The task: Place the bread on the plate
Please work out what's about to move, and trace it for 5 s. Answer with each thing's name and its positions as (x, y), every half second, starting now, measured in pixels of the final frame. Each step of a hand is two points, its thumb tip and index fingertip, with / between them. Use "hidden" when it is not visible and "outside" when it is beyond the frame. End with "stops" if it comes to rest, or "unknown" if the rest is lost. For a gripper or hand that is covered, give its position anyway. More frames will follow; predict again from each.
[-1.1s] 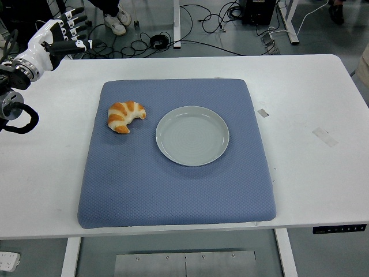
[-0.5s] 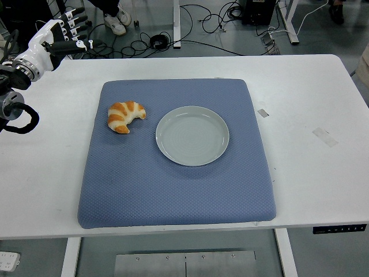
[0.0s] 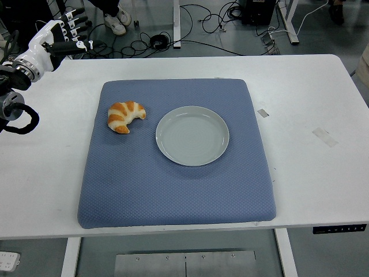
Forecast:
white and black robot hand: (103, 43)/(85, 9) (105, 44)/(86, 10) (107, 45)/(88, 11) (113, 57)/(100, 19) (123, 83)/(121, 45) (124, 101)/(129, 65) (125, 115)/(133, 80) (127, 120)/(134, 90) (130, 121)/(136, 98) (131, 118)/(137, 104) (134, 112)/(140, 105)

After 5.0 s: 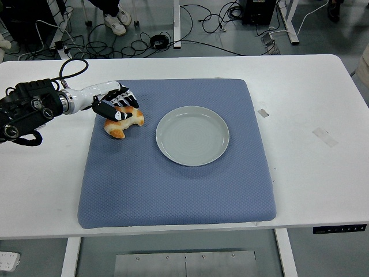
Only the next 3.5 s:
croissant: (123, 119) (144, 92) (185, 108) (185, 116) (184, 123) (182, 127) stops
white and black robot hand: (132, 115)/(138, 107) (153, 86)/(159, 78) (195, 103)/(201, 95) (195, 111)/(200, 102) (192, 117)/(198, 106) (186, 114)/(193, 91) (165, 77)/(165, 45) (135, 44)/(126, 6)

